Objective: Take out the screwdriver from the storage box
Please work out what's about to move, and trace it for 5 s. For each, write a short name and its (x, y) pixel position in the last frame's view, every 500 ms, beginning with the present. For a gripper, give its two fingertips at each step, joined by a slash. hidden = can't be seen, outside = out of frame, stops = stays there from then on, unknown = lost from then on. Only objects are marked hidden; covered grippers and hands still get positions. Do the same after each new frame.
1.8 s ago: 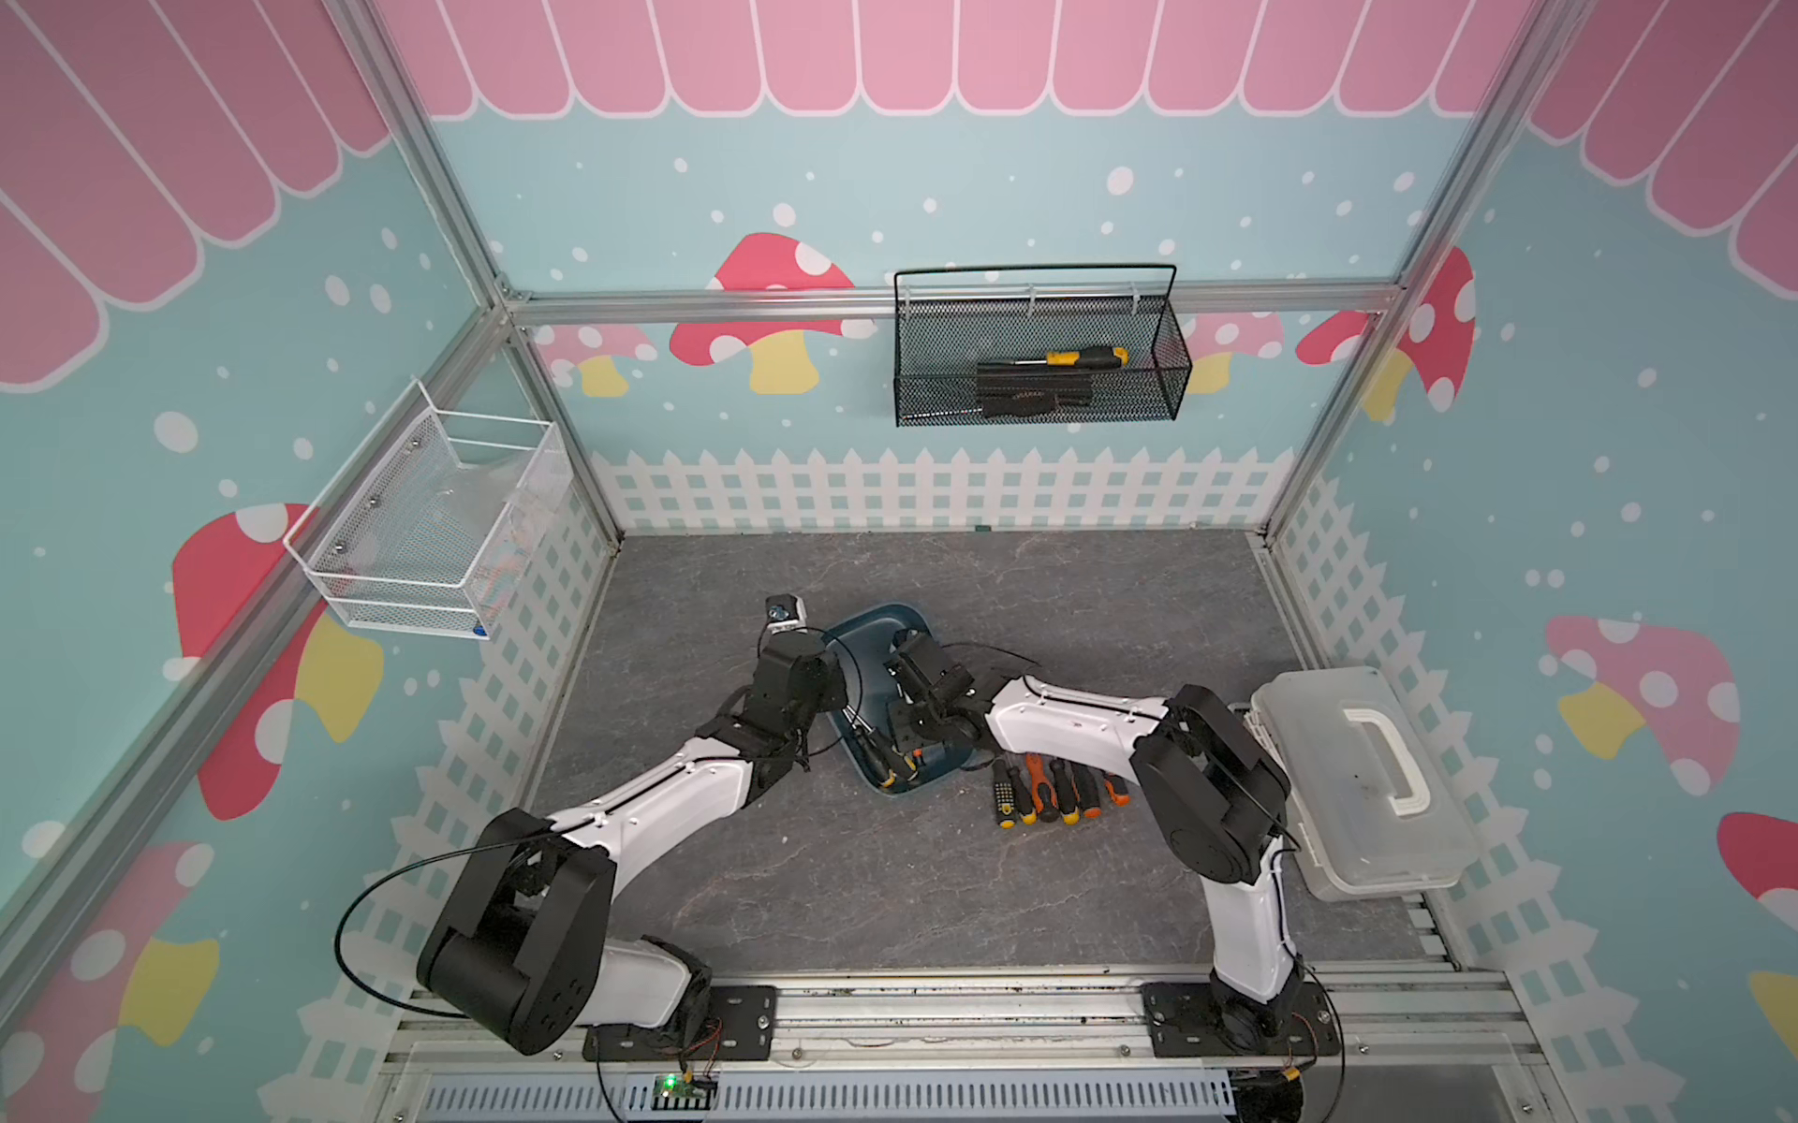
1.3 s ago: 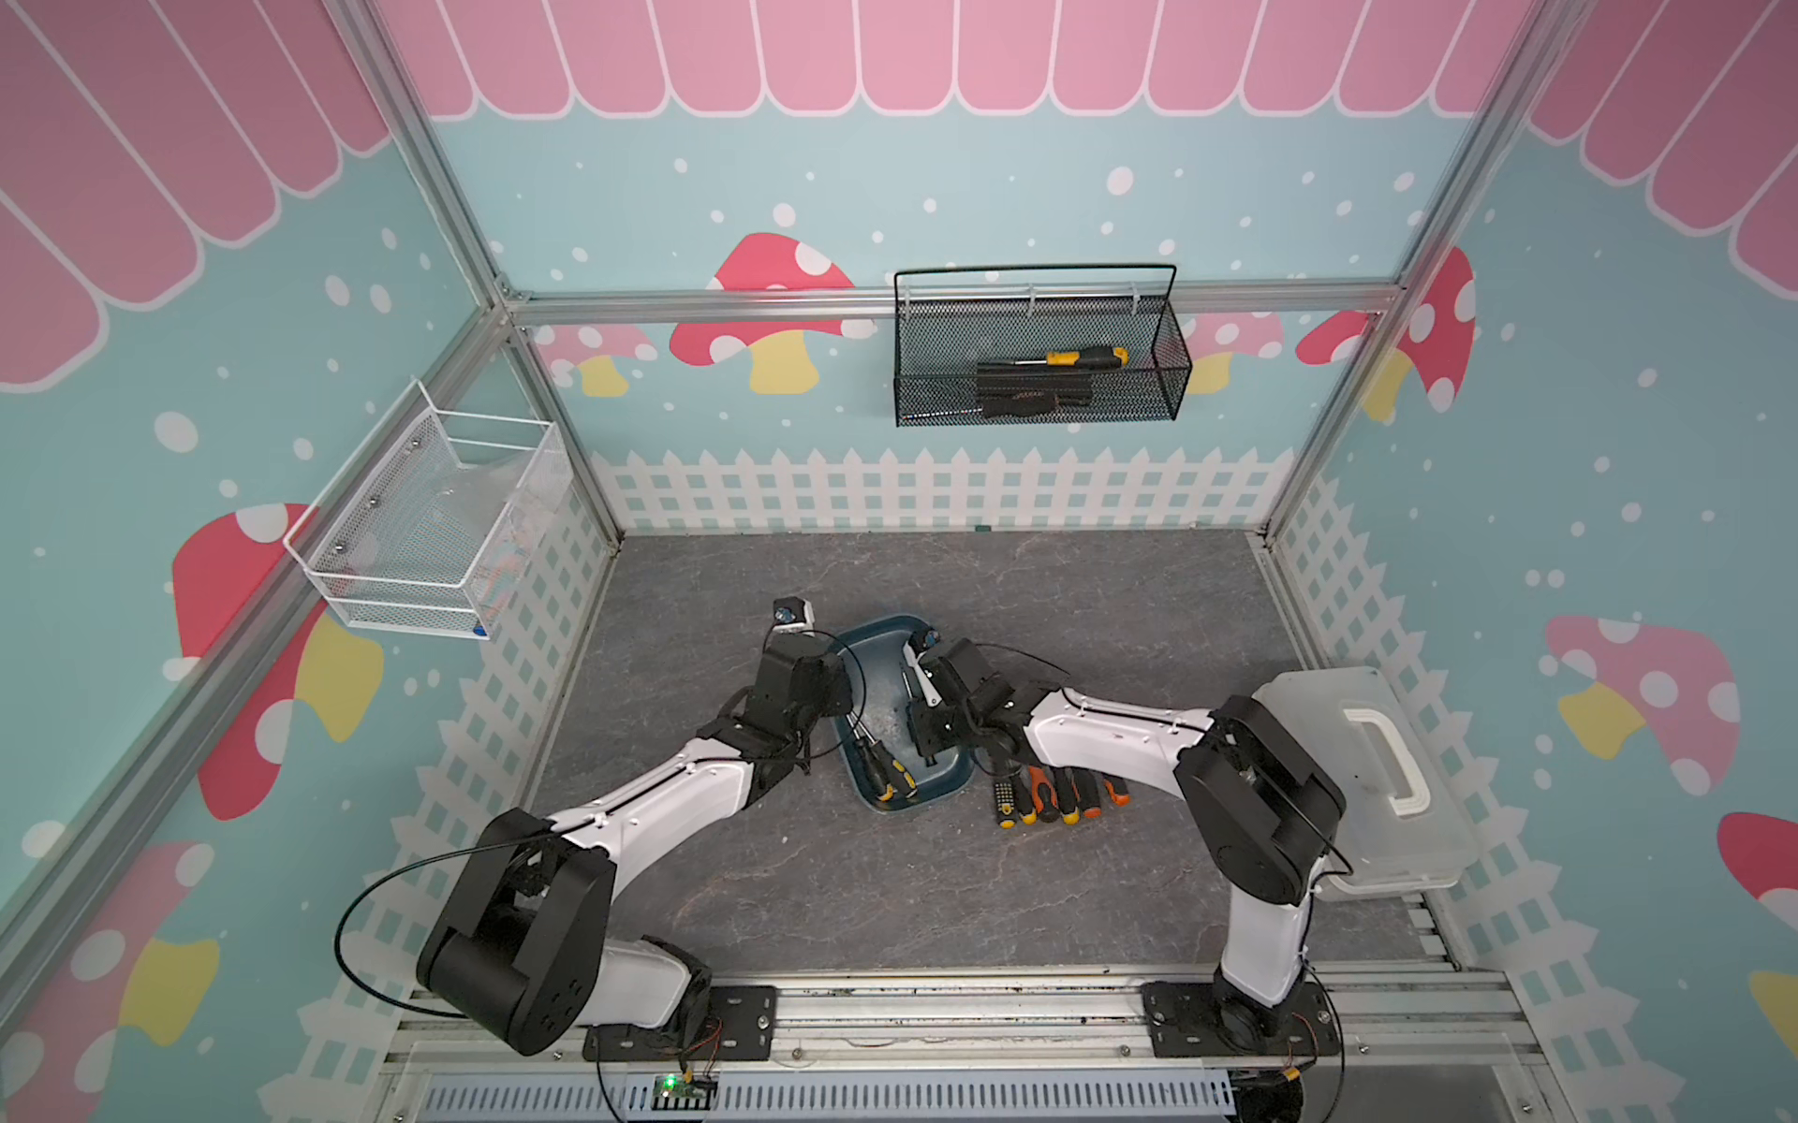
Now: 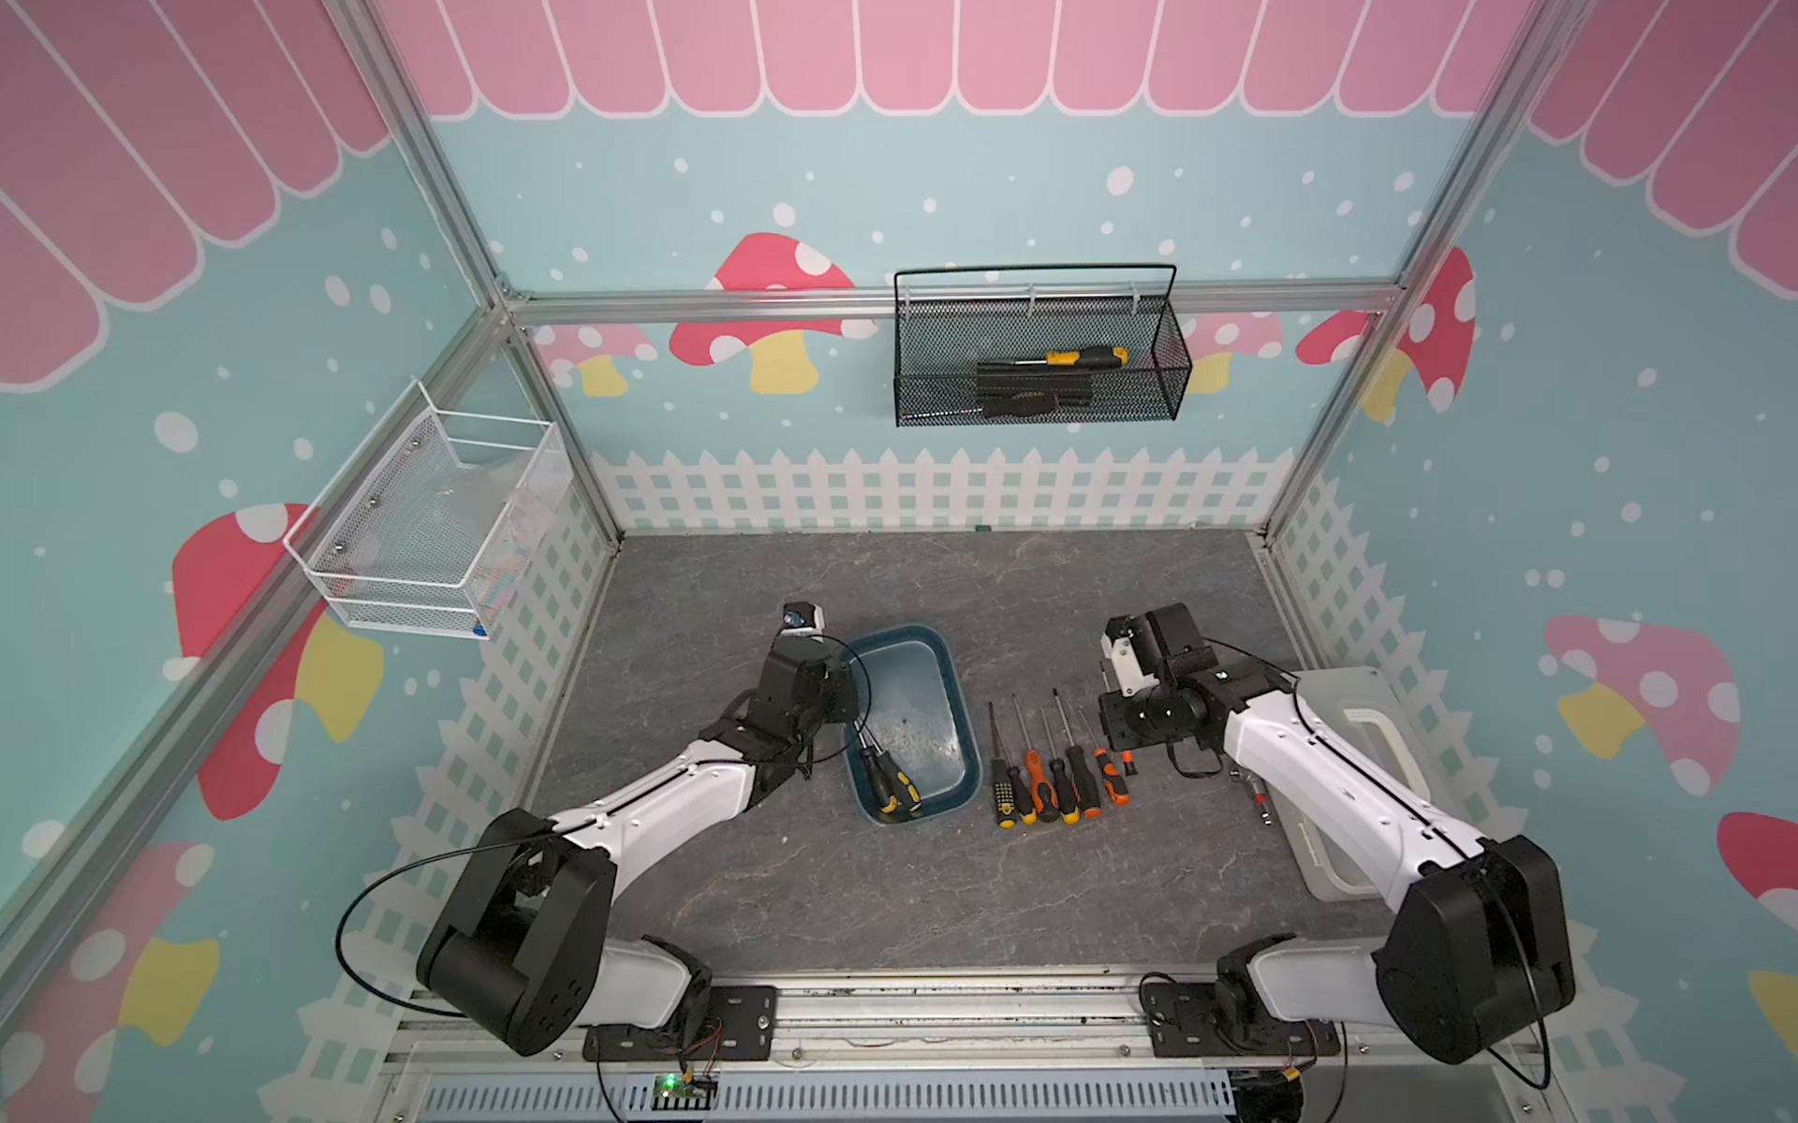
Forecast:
robot's right gripper: (1111, 723)/(1118, 722) (1125, 745)/(1131, 745) (1125, 751)/(1131, 750) (1112, 752)/(1118, 752) (1104, 753)/(1109, 753) (1103, 755)/(1115, 756) (1104, 747)/(1117, 749) (1094, 724)/(1120, 724) (969, 755)/(998, 741) (896, 763)/(923, 744) (894, 778)/(921, 760)

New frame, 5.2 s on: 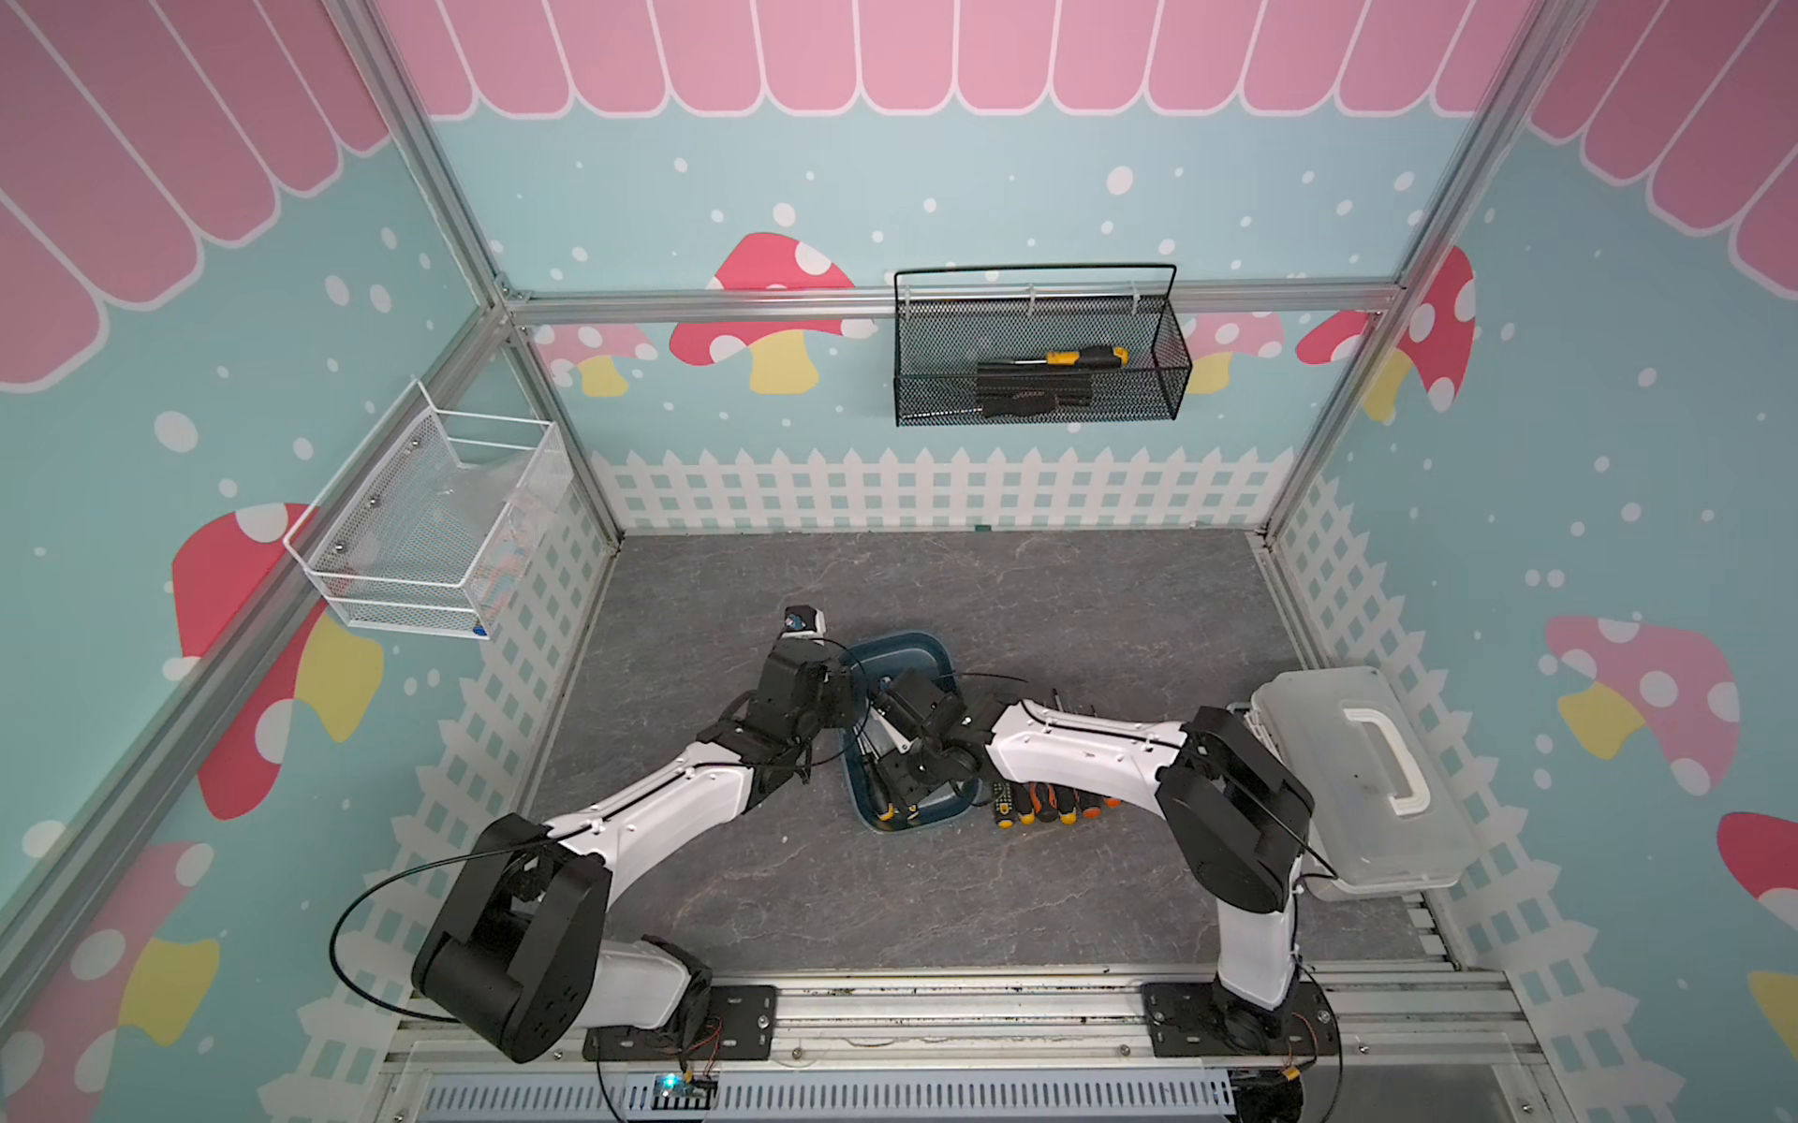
small yellow and black screwdriver: (888, 772) (882, 769) (885, 758) (885, 754) (885, 750) (885, 748) (899, 737) (921, 718) (1022, 690) (1106, 708) (1134, 727)
robot's right gripper: (890, 781)/(917, 763) (881, 776)/(905, 760) (901, 760)/(921, 752) (886, 758)/(906, 750) (891, 752)/(905, 746) (893, 748)/(903, 744) (894, 750)/(904, 745) (894, 714)/(904, 709) (999, 693)/(1010, 688) (1103, 724)/(1114, 721) (1125, 734)/(1136, 733)

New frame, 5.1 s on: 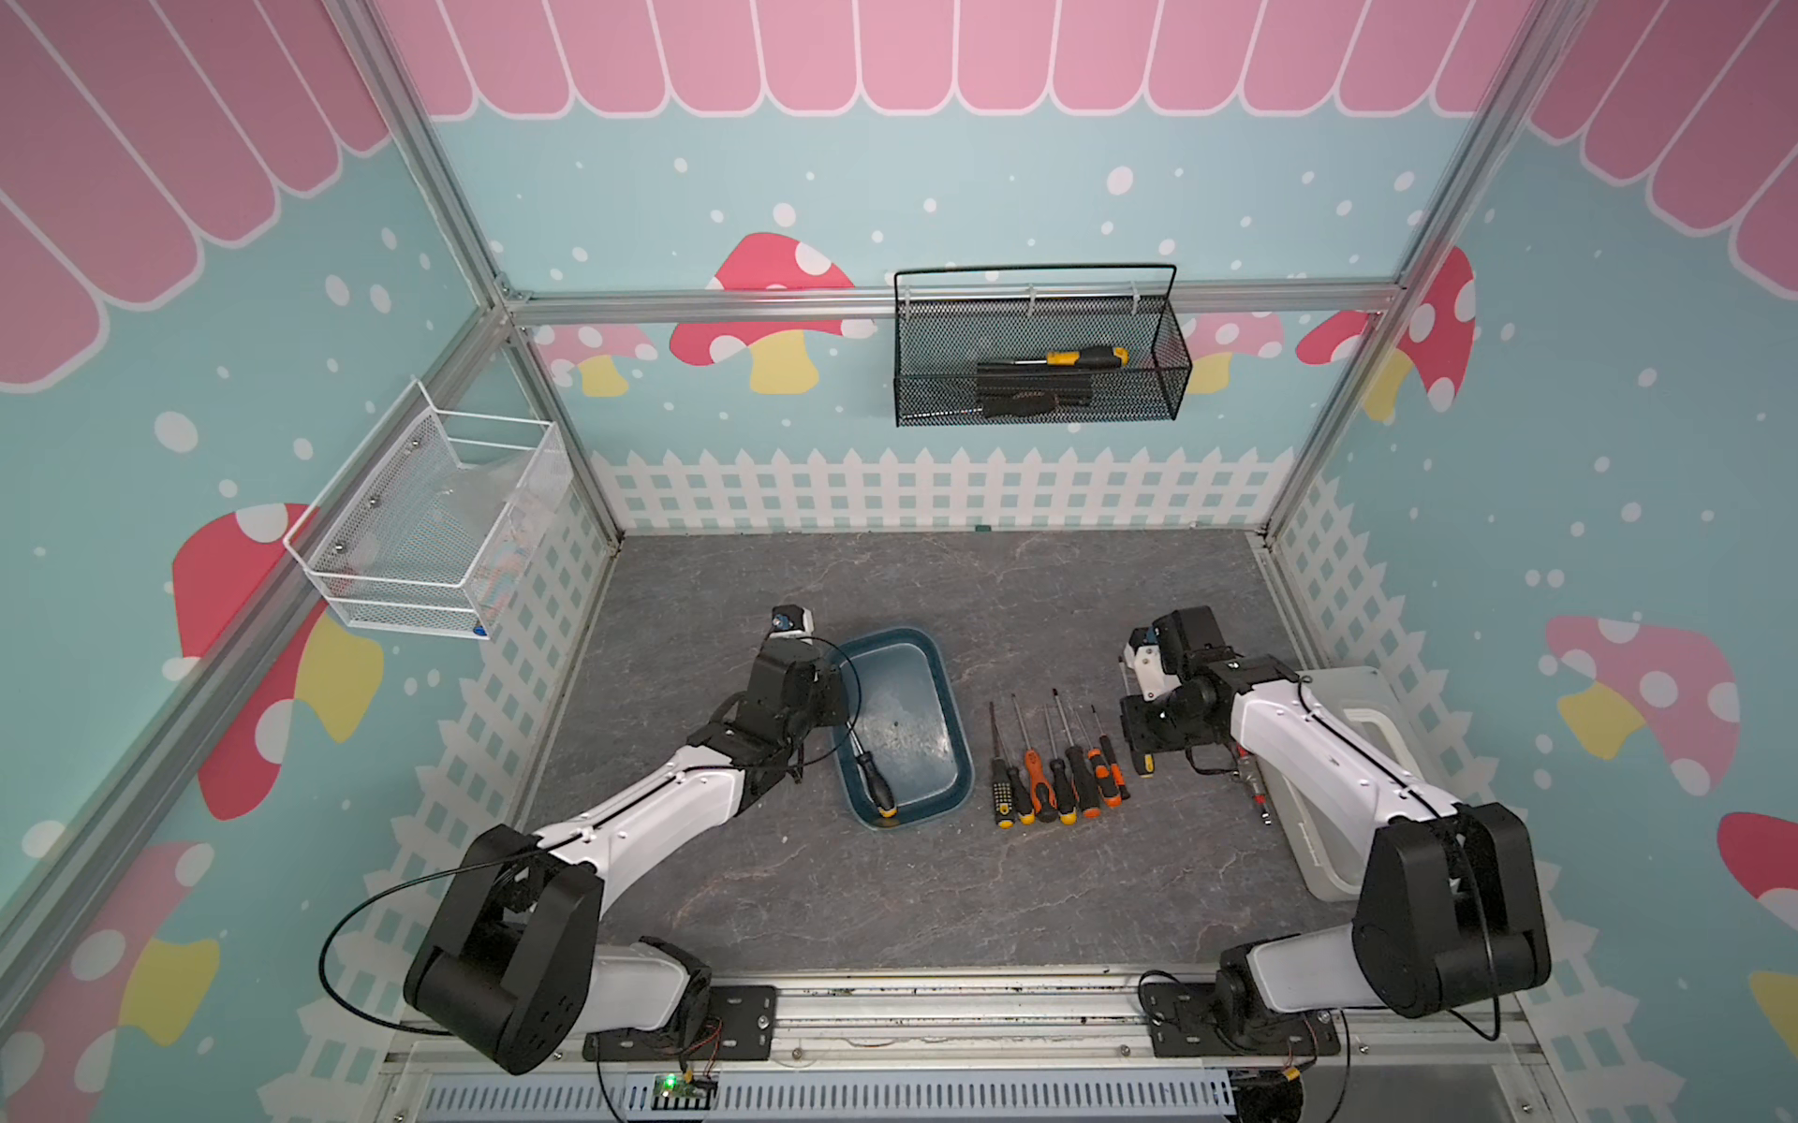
robot's right gripper: (1129, 736)/(1140, 734) (1128, 748)/(1139, 747) (1124, 757)/(1134, 756) (1122, 758)/(1132, 757) (1121, 757)/(1132, 757) (1118, 758)/(1135, 758) (1119, 741)/(1137, 741) (1090, 719)/(1116, 716) (946, 748)/(977, 734) (886, 766)/(916, 752) (871, 780)/(900, 767)

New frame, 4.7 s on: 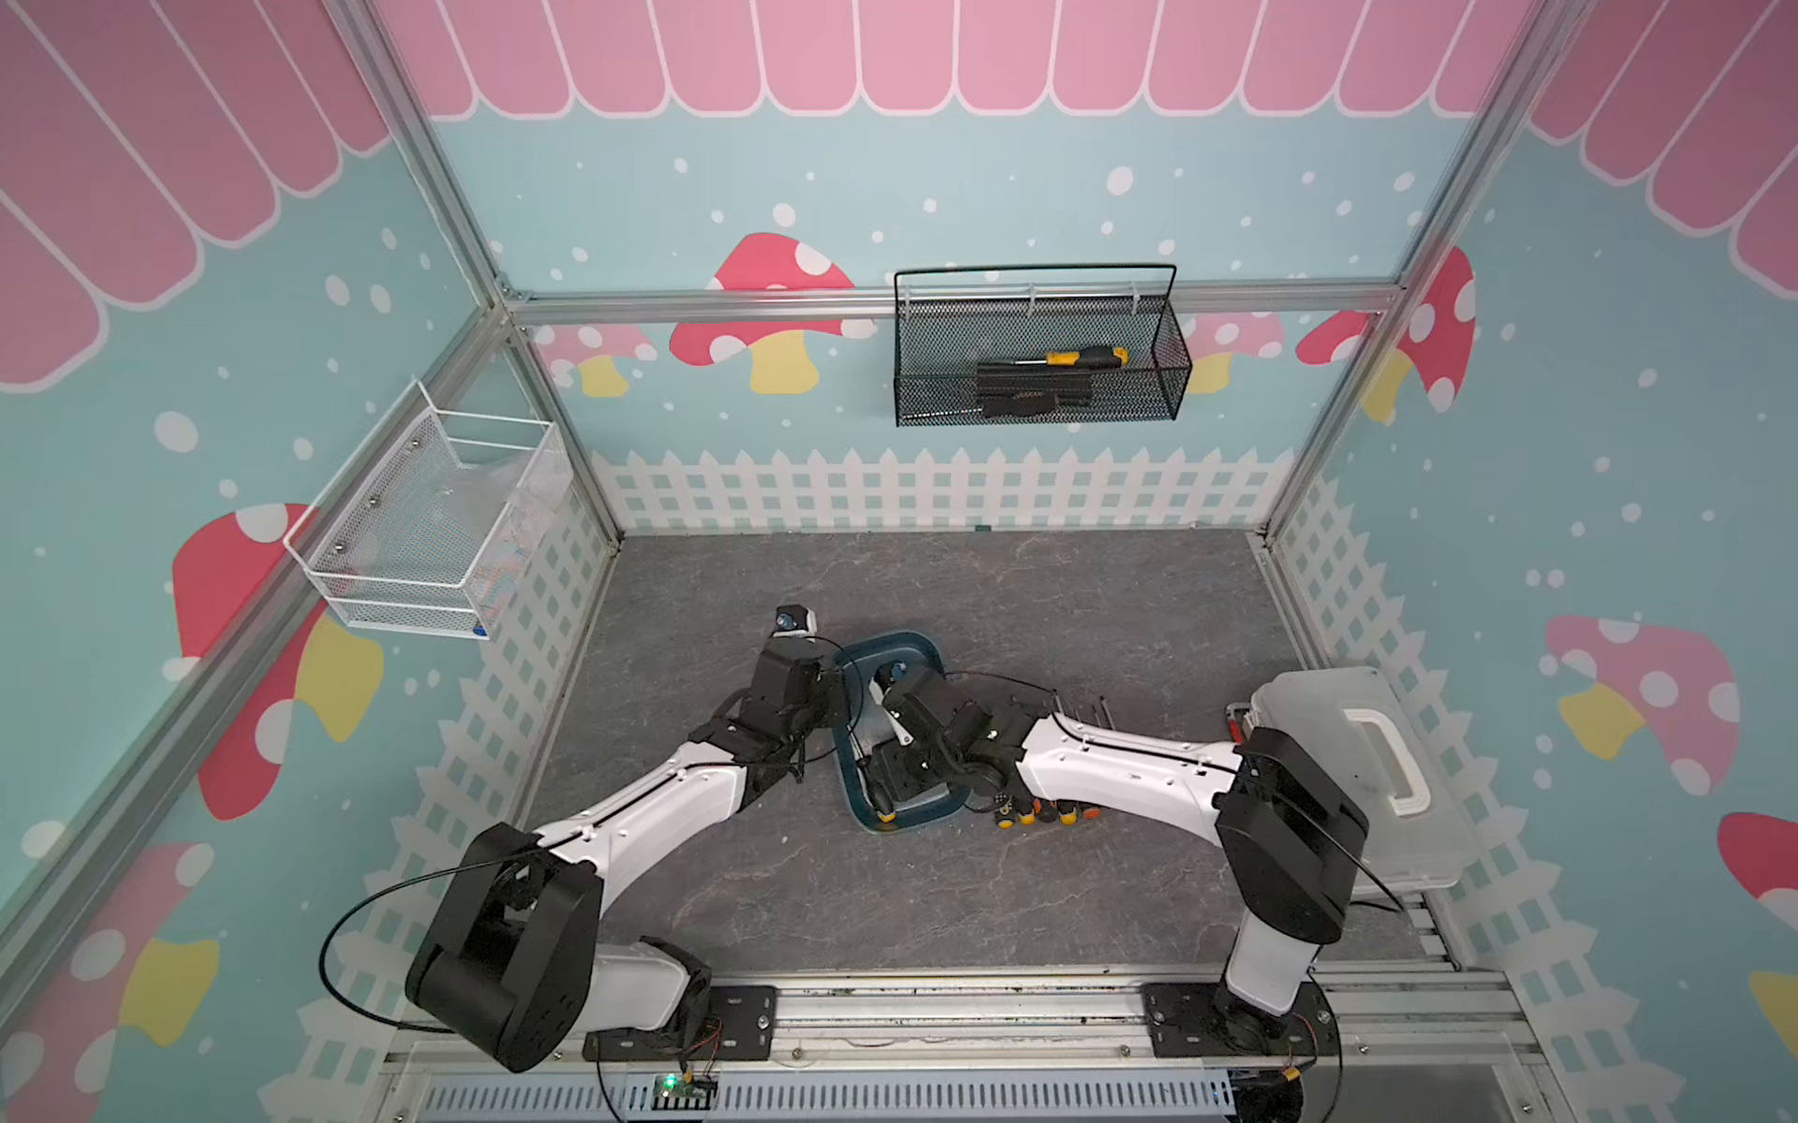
black screwdriver with yellow cap: (871, 778) (871, 776) (870, 770) (869, 762) (872, 755) (891, 746) (923, 721) (980, 699) (1089, 706) (1147, 728) (1148, 739)
robot's right gripper: (874, 768)/(904, 754) (868, 785)/(896, 772) (863, 785)/(889, 774) (868, 767)/(882, 762) (866, 762)/(878, 757) (881, 758)/(893, 752) (885, 736)/(896, 731) (963, 718)/(975, 713) (1089, 725)/(1103, 722) (1145, 742)/(1159, 740) (1144, 758)/(1157, 756)

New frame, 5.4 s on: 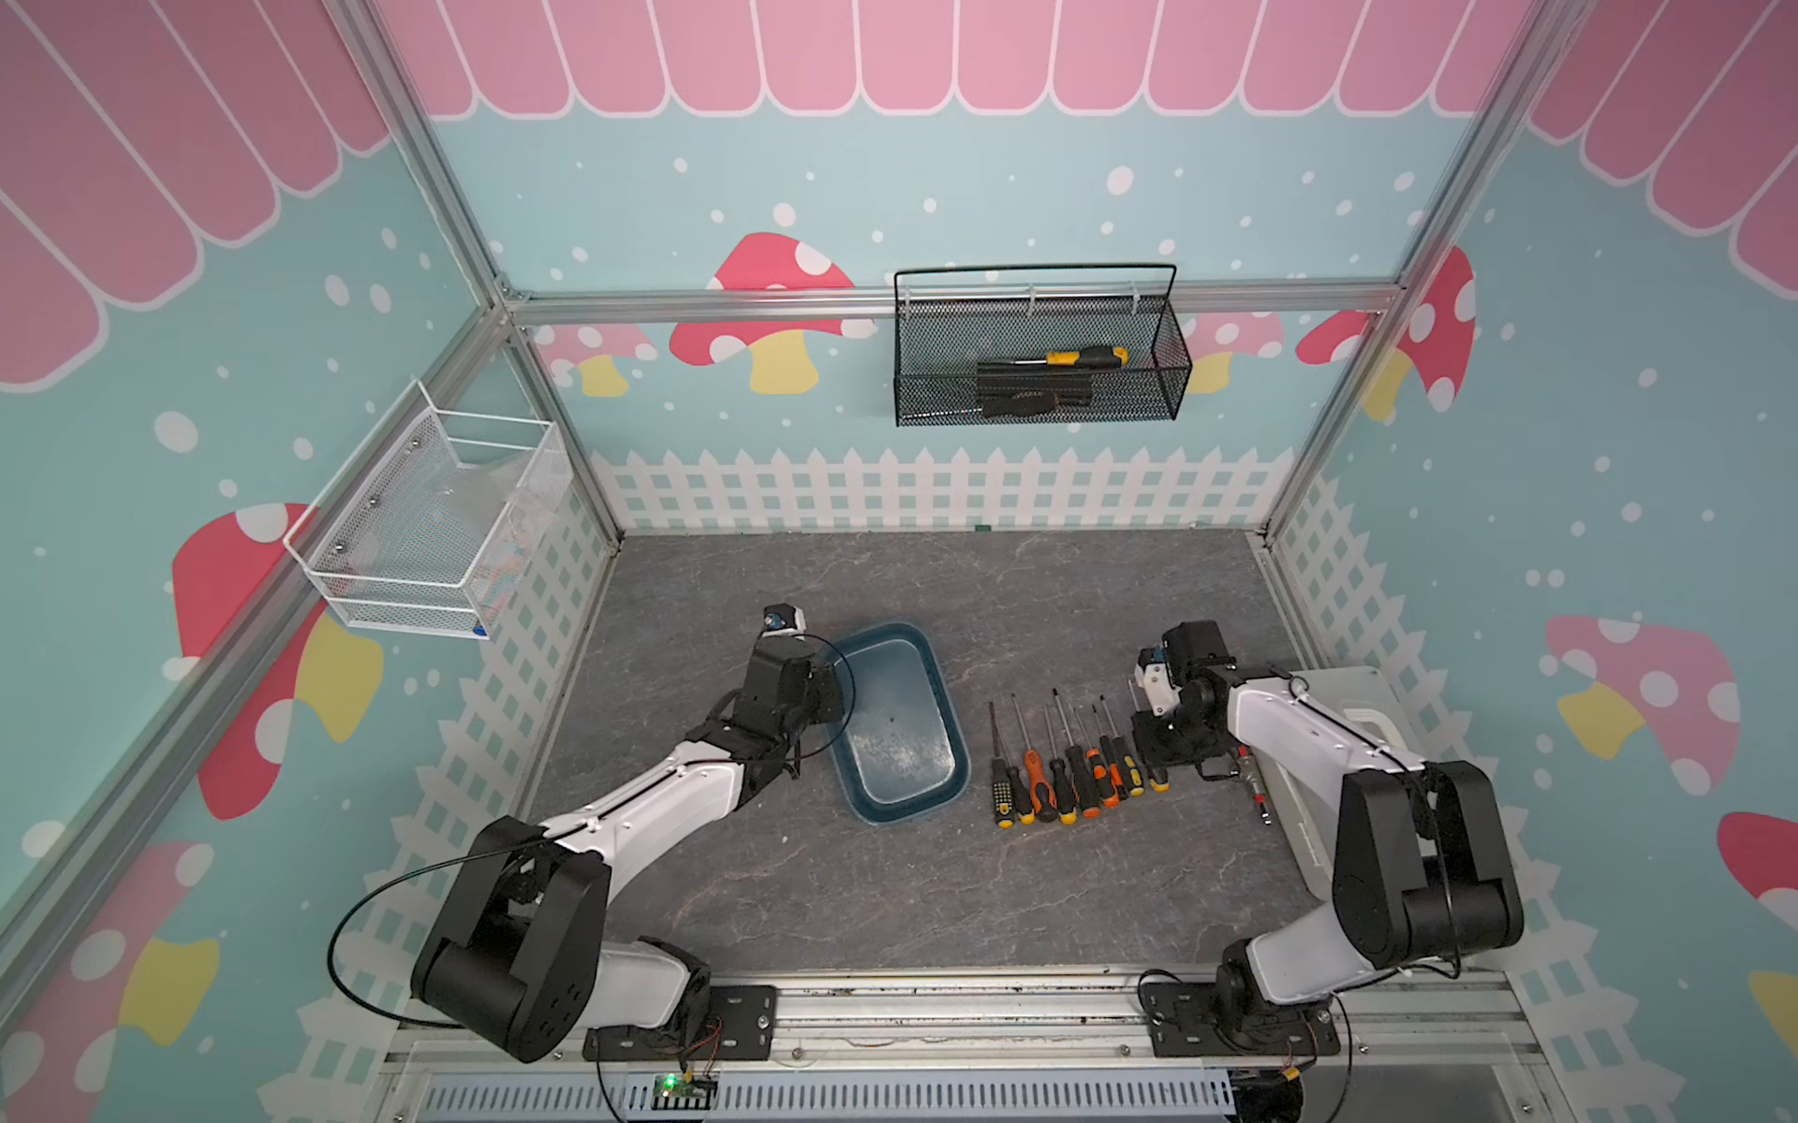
robot's left gripper: (821, 672)/(824, 672) (821, 672)/(824, 672) (821, 672)/(824, 672) (821, 672)/(824, 672) (821, 672)/(824, 672) (821, 672)/(824, 672) (821, 673)/(824, 673) (829, 658)/(832, 658) (859, 672)/(862, 672) (875, 676)/(878, 677) (863, 685)/(874, 686)
robot's right gripper: (1143, 755)/(1157, 753) (1141, 757)/(1154, 756) (1141, 757)/(1154, 756) (1139, 760)/(1152, 759) (1140, 760)/(1153, 760) (1137, 760)/(1154, 759) (1135, 756)/(1153, 755) (1135, 736)/(1154, 736) (1143, 715)/(1171, 714) (1151, 711)/(1183, 709) (1153, 705)/(1188, 702)

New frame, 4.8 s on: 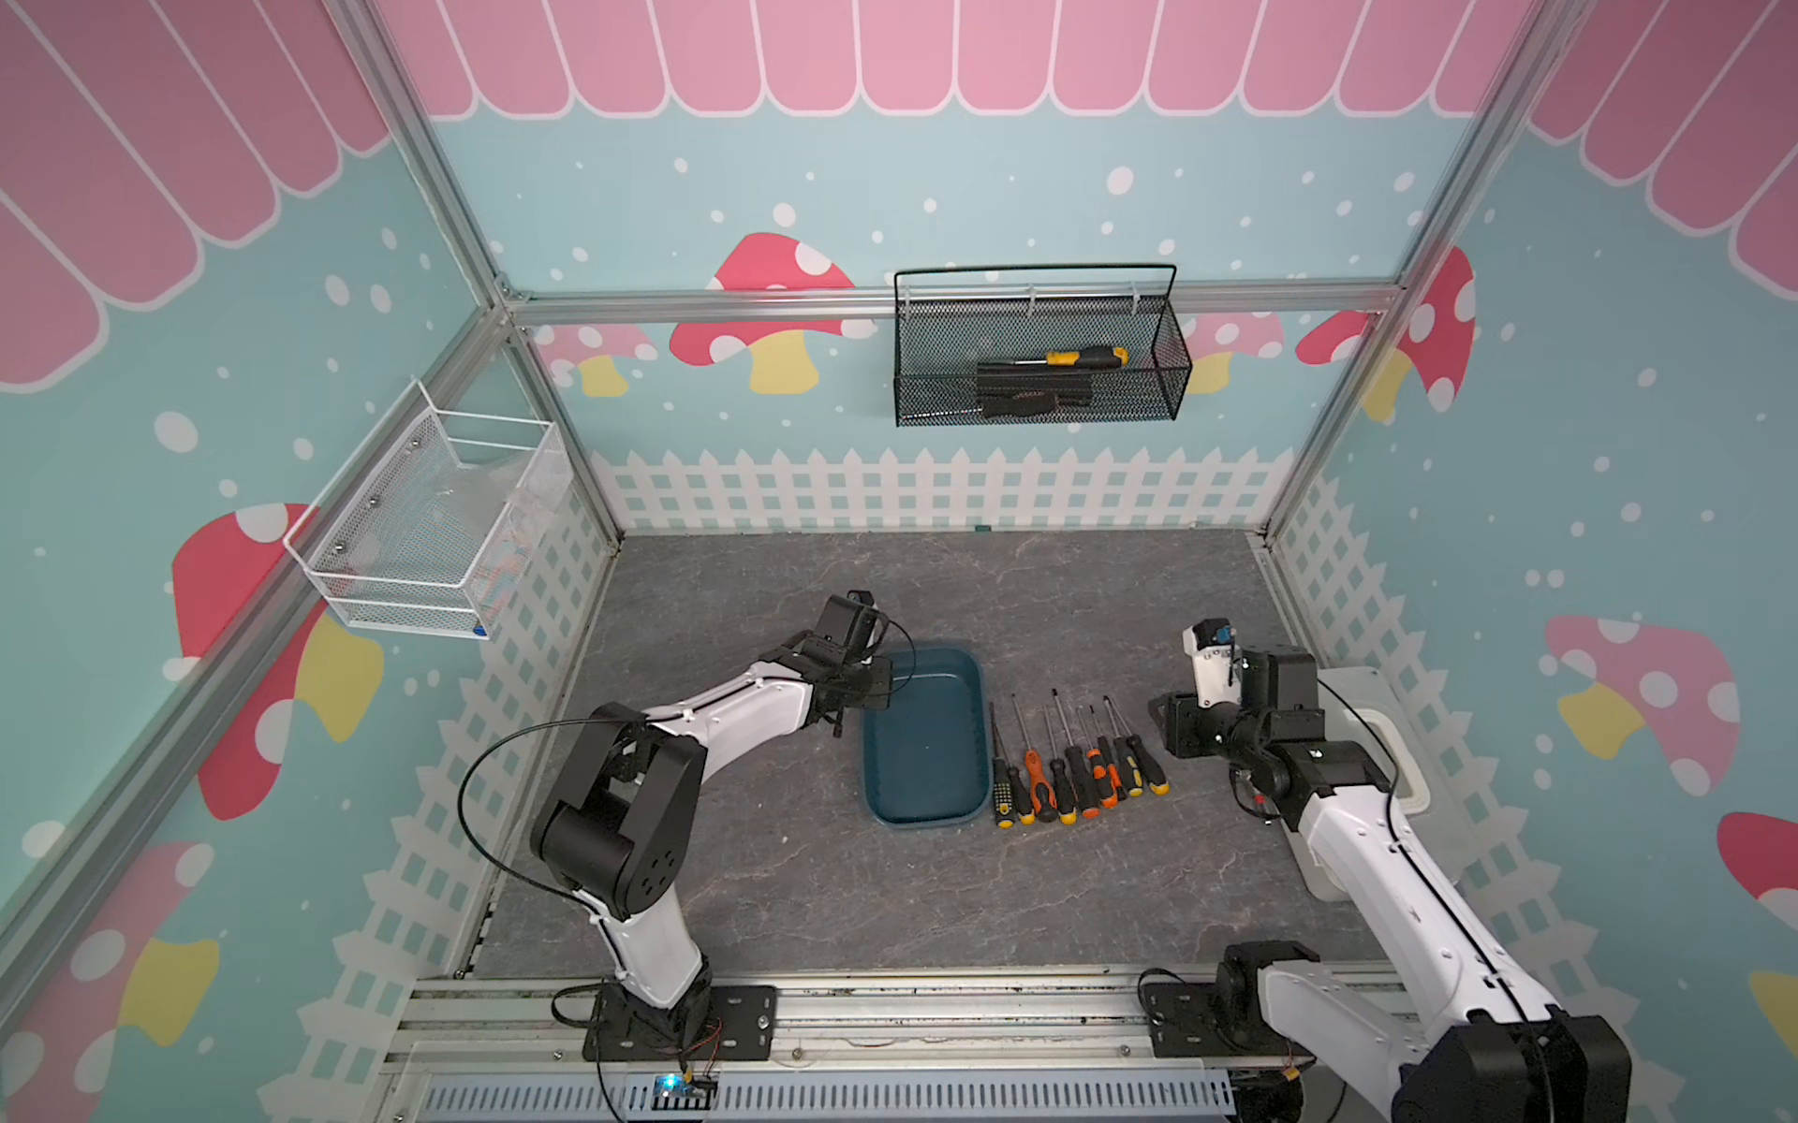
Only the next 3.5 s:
robot's left gripper: (872, 679)/(875, 680) (856, 685)/(871, 687) (788, 634)/(842, 633) (684, 671)/(755, 649) (675, 654)/(747, 641) (657, 670)/(730, 653) (679, 667)/(748, 655) (681, 669)/(749, 658)
robot's right gripper: (1152, 706)/(1184, 703) (1156, 700)/(1194, 696) (1152, 695)/(1225, 689) (1176, 684)/(1247, 684) (1132, 689)/(1193, 672) (1131, 676)/(1191, 658) stops

